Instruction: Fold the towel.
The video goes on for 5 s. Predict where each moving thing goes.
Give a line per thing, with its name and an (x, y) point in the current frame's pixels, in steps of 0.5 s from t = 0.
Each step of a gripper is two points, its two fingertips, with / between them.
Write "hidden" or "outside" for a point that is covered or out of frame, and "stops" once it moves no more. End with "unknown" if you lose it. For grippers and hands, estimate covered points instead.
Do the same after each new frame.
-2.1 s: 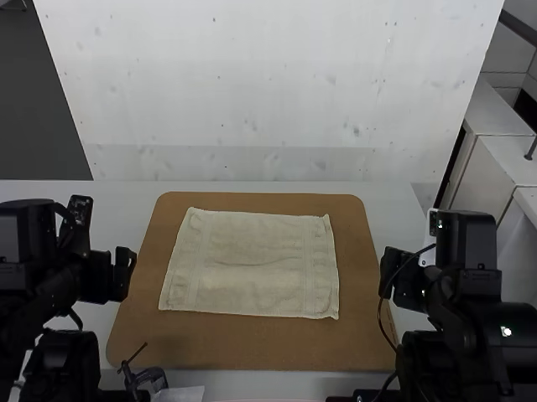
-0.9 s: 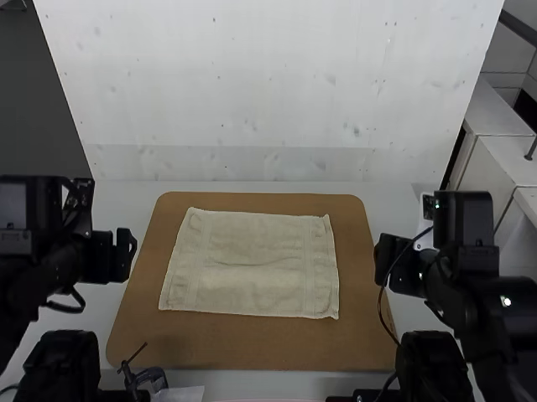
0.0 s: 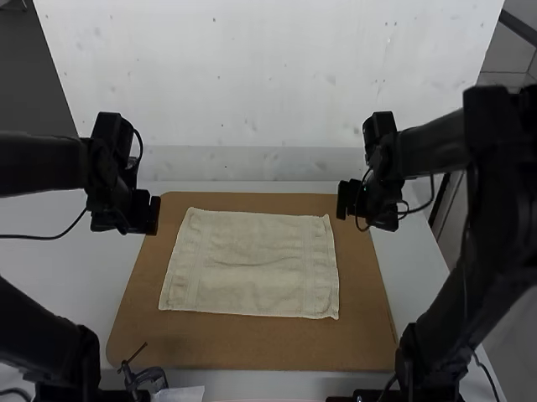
beige towel: (253, 263) (253, 263) (253, 263) (253, 263) (253, 263) (253, 263) (253, 257) (252, 232) (252, 242) (253, 257) (253, 261)
left gripper: (115, 228)/(155, 232) (133, 216)/(168, 219) (139, 214)/(173, 218) (155, 212)/(187, 217) (176, 213)/(196, 217) (190, 220)/(194, 221) (188, 213)/(192, 214) (181, 187)/(185, 188) (174, 211)/(178, 212) (171, 240)/(175, 240) (165, 252)/(170, 253)
right gripper: (340, 218)/(378, 224) (317, 218)/(348, 221) (319, 221)/(336, 221) (319, 221)/(323, 221) (319, 221)/(323, 221) (320, 222)/(324, 222) (321, 212)/(325, 212) (321, 180)/(325, 180) (324, 204)/(328, 204) (330, 229)/(335, 229) (335, 241)/(340, 241)

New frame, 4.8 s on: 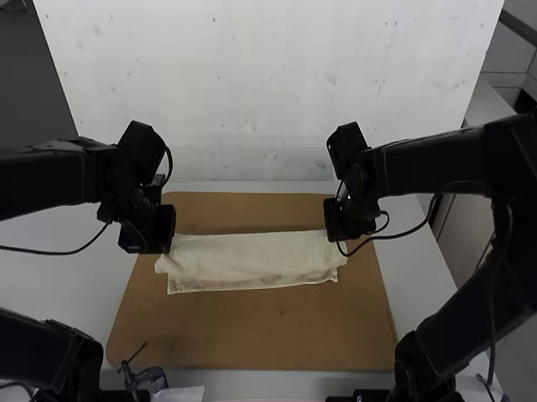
beige towel: (253, 261) (253, 260) (253, 261) (253, 264) (253, 267) (253, 268) (255, 268) (264, 267) (279, 263) (293, 258) (308, 254)
left gripper: (164, 252)/(169, 253) (168, 251)/(173, 252) (172, 249)/(177, 250) (166, 253)/(181, 252) (159, 258)/(185, 256) (148, 245)/(182, 238) (138, 231)/(178, 221) (136, 232)/(176, 222) (135, 234)/(176, 224) stops
right gripper: (336, 241)/(341, 241) (333, 241)/(338, 241) (330, 243)/(335, 243) (324, 244)/(339, 244) (318, 245)/(345, 245) (320, 252)/(339, 253) (326, 259)/(335, 260) (337, 259)/(342, 260) (327, 249)/(332, 250) (317, 240)/(322, 240) (306, 230)/(311, 230)

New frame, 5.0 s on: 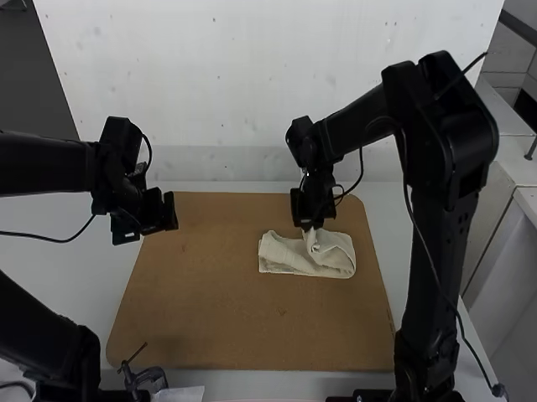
beige towel: (308, 254) (301, 252) (299, 252) (298, 251) (298, 252) (294, 252) (290, 252) stops
left gripper: (134, 238)/(176, 228) (134, 238)/(176, 228) (133, 241)/(174, 231) (132, 244)/(174, 234) (133, 245)/(175, 235) (133, 245)/(175, 234) (133, 249)/(175, 239) (132, 243)/(175, 232) (126, 231)/(173, 218) (112, 194)/(161, 189) (102, 185)/(154, 179)
right gripper: (306, 230)/(311, 230) (281, 230)/(286, 229) (272, 227)/(282, 226) (273, 202)/(289, 202) (271, 242)/(277, 241) (263, 248)/(268, 247) (259, 247)/(266, 246) (266, 221)/(281, 220) (311, 197)/(343, 199) (360, 203)/(402, 209) (390, 195)/(437, 207)

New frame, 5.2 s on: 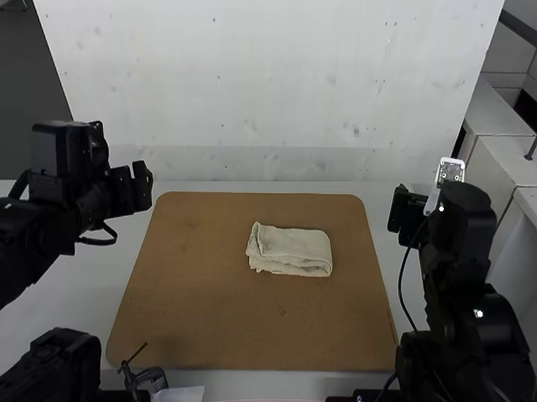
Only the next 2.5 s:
left gripper: (98, 184)/(151, 177) (62, 173)/(117, 159) (53, 205)/(110, 193) (62, 235)/(119, 230) (69, 247)/(123, 245) (72, 254)/(126, 255)
right gripper: (400, 190)/(449, 204) (401, 190)/(451, 204) (399, 198)/(450, 210) (394, 219)/(445, 227) (388, 244)/(439, 251) (384, 259)/(435, 265)

